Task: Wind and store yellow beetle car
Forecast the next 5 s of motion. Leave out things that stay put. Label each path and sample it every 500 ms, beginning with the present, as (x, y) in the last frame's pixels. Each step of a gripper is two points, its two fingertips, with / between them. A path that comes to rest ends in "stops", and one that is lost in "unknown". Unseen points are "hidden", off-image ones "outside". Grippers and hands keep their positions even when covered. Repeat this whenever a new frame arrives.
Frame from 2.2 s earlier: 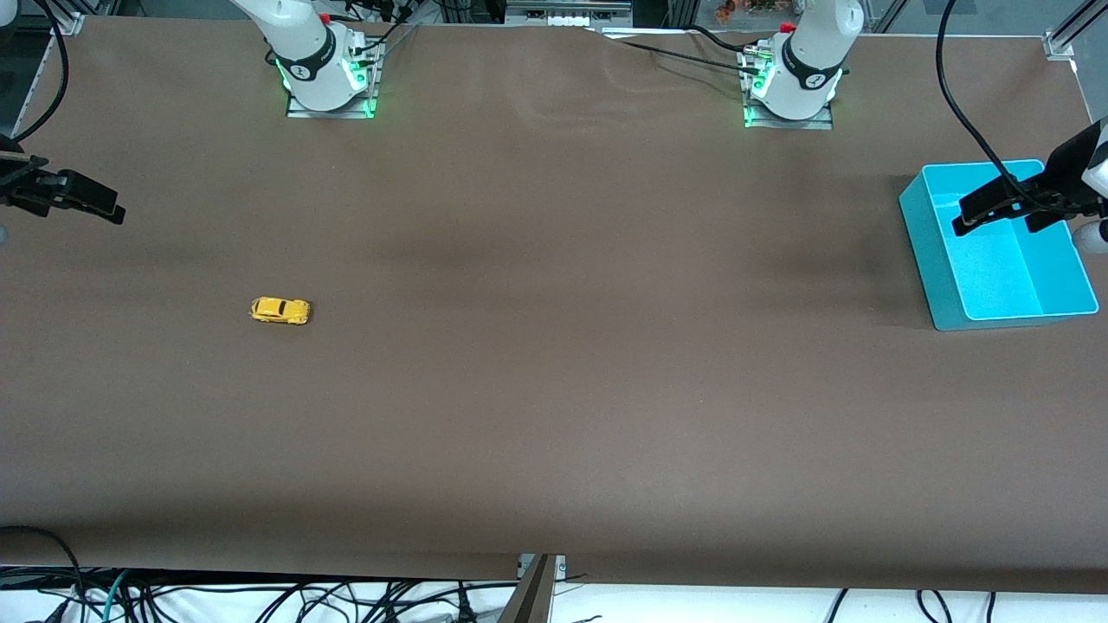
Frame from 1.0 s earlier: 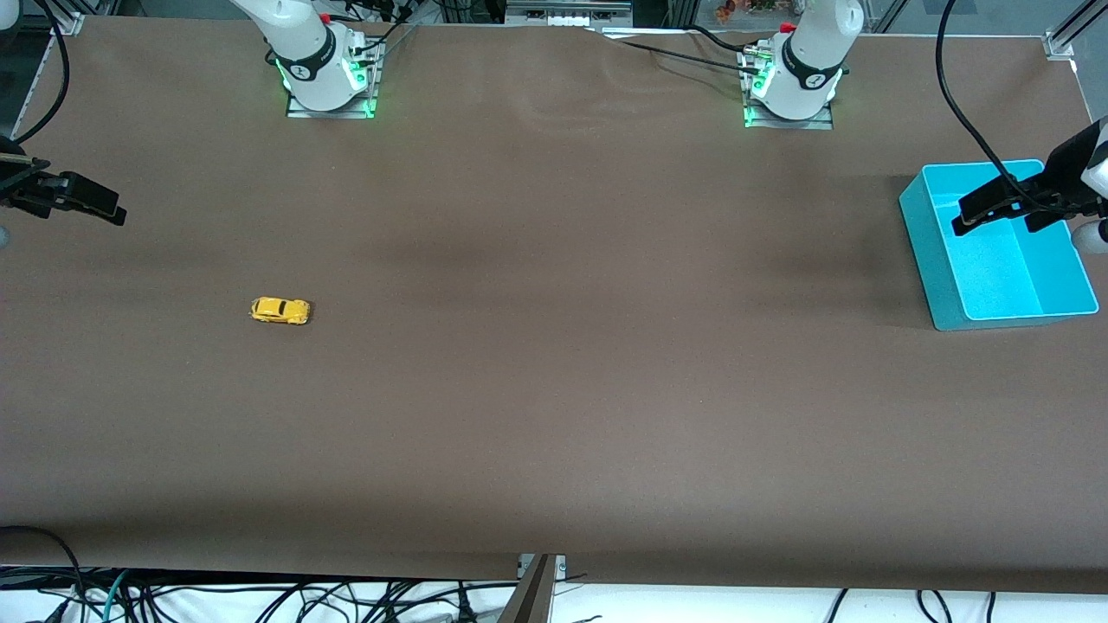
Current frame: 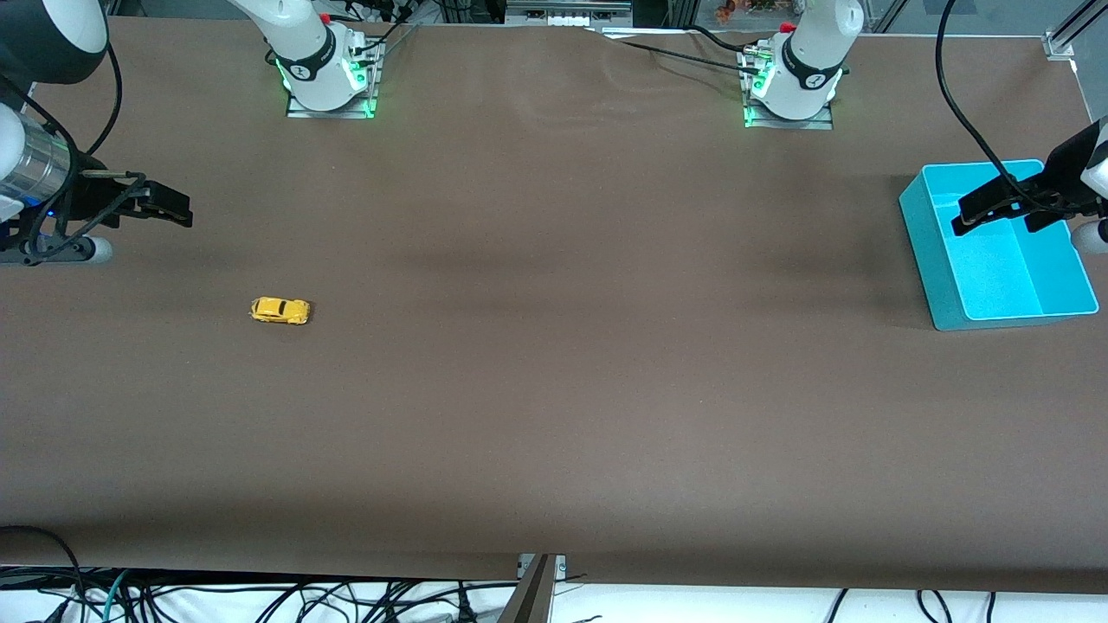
yellow beetle toy car: (280, 310) (280, 310) (280, 310) (280, 310) (280, 310) (280, 310) (280, 310) (281, 310) (284, 311) (282, 310) (243, 312)
robot's left gripper: (958, 228)/(1025, 224) (958, 228)/(1025, 224) (957, 229)/(1024, 224) (956, 229)/(1023, 225) (974, 234)/(1040, 229) (978, 237)/(1043, 232) (975, 239)/(1040, 233) (993, 238)/(1061, 232) (1004, 240)/(1072, 233) stops
robot's right gripper: (119, 221)/(186, 220) (133, 231)/(194, 210) (168, 279)/(211, 241) (215, 315)/(241, 270) (245, 327)/(262, 283) (259, 325)/(274, 283) (258, 329)/(271, 288) (264, 321)/(271, 296) (270, 319)/(274, 300) (276, 319)/(279, 300) (227, 321)/(230, 302)

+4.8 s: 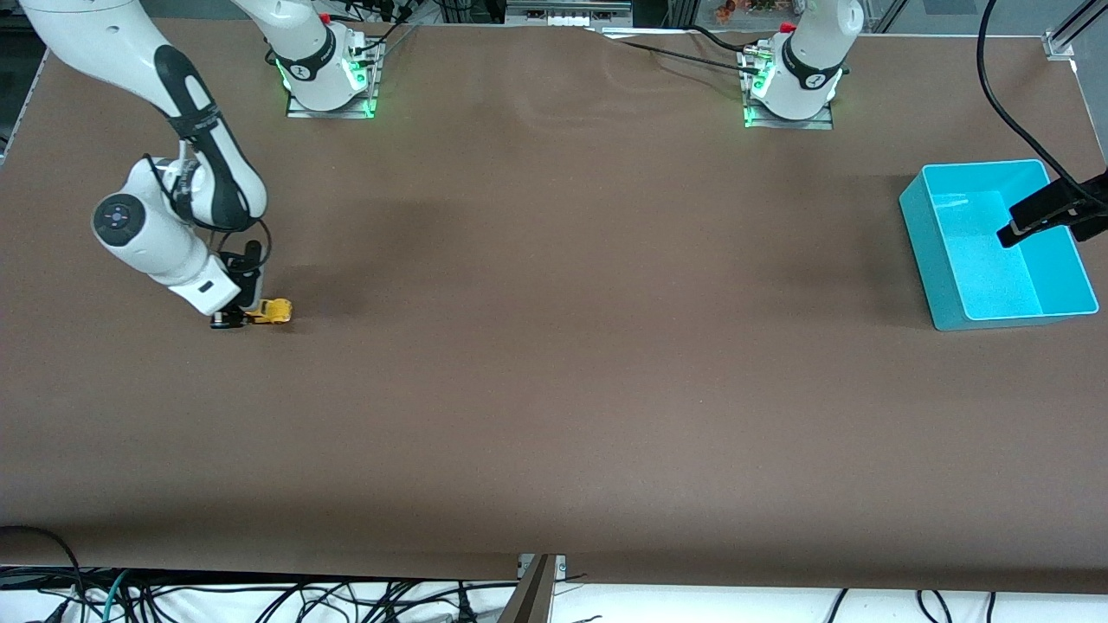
yellow beetle toy car: (263, 311) (219, 313) (265, 311) (317, 308) (547, 297) (738, 284) (823, 278) (864, 274) (888, 272) stops
robot's left gripper: (1004, 240)/(1072, 233) (1004, 240)/(1072, 233) (1004, 240)/(1072, 233) (1005, 240)/(1073, 233) (1003, 240)/(1071, 233) (1003, 240)/(1071, 233) (1003, 240)/(1071, 233) (996, 242)/(1064, 236) (979, 250)/(1045, 245) (959, 261)/(1025, 259) (943, 280)/(1006, 277)
robot's right gripper: (249, 320)/(252, 301) (203, 322)/(206, 303) (199, 323)/(203, 303) (210, 348)/(214, 306) (209, 352)/(213, 310) (196, 361)/(210, 316) (199, 369)/(228, 326) (211, 360)/(255, 328) (188, 324)/(244, 300) (130, 290)/(194, 266) (65, 283)/(138, 262)

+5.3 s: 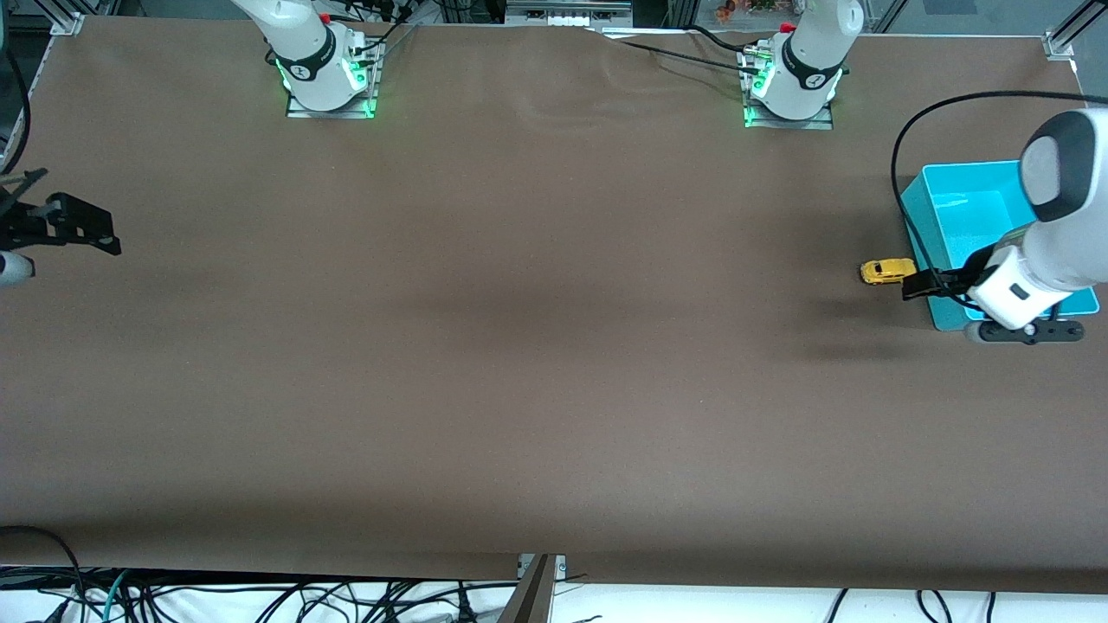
yellow beetle toy car: (888, 272) (888, 272) (888, 272) (888, 272) (888, 272) (888, 271) (890, 251) (941, 230) (983, 223) (964, 220) (958, 215)
robot's left gripper: (908, 293)/(965, 293) (891, 282)/(940, 296) (883, 256)/(917, 288) (876, 238)/(896, 276) (885, 247)/(901, 285) (893, 261)/(901, 280) (876, 234)/(883, 254) (949, 218)/(952, 241) (1016, 213)/(1016, 236) (964, 210)/(964, 230) (951, 200)/(953, 222)
robot's right gripper: (35, 267)/(114, 248) (35, 228)/(111, 213) (44, 200)/(119, 198) (29, 203)/(103, 197) (40, 208)/(112, 202) (47, 212)/(117, 205) stops

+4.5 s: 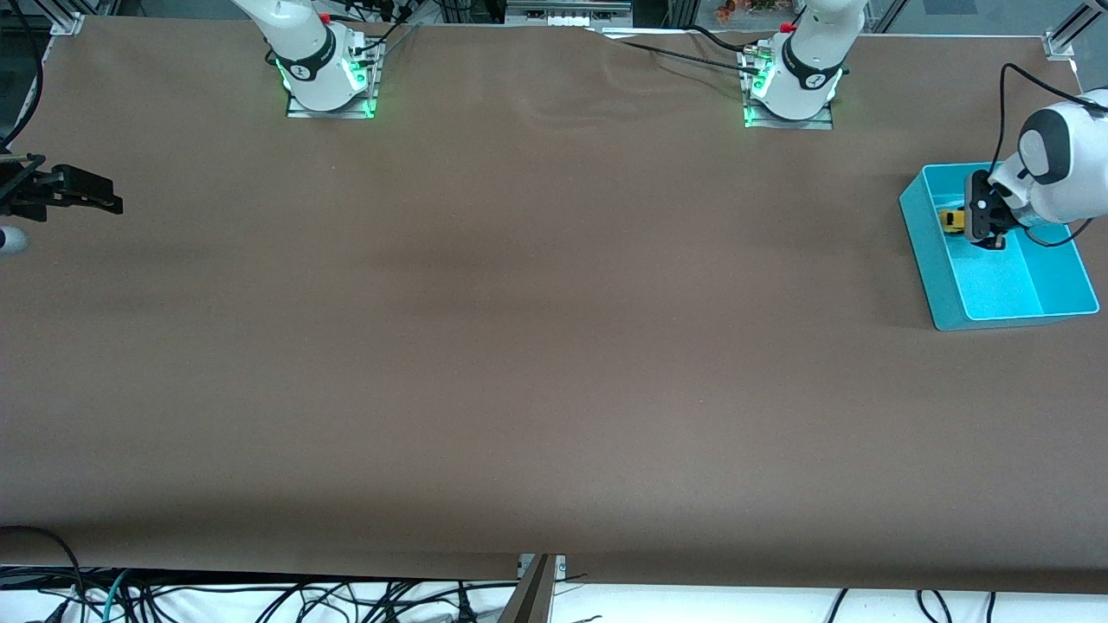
robot's left gripper: (966, 211)/(967, 232) (951, 200)/(953, 222) (957, 194)/(963, 236) (987, 217)/(1001, 262) (1014, 224)/(1044, 275) (974, 235)/(1033, 275) (912, 232)/(983, 264) (889, 233)/(966, 245) (888, 232)/(963, 239) (882, 214)/(950, 219) (887, 219)/(952, 223)

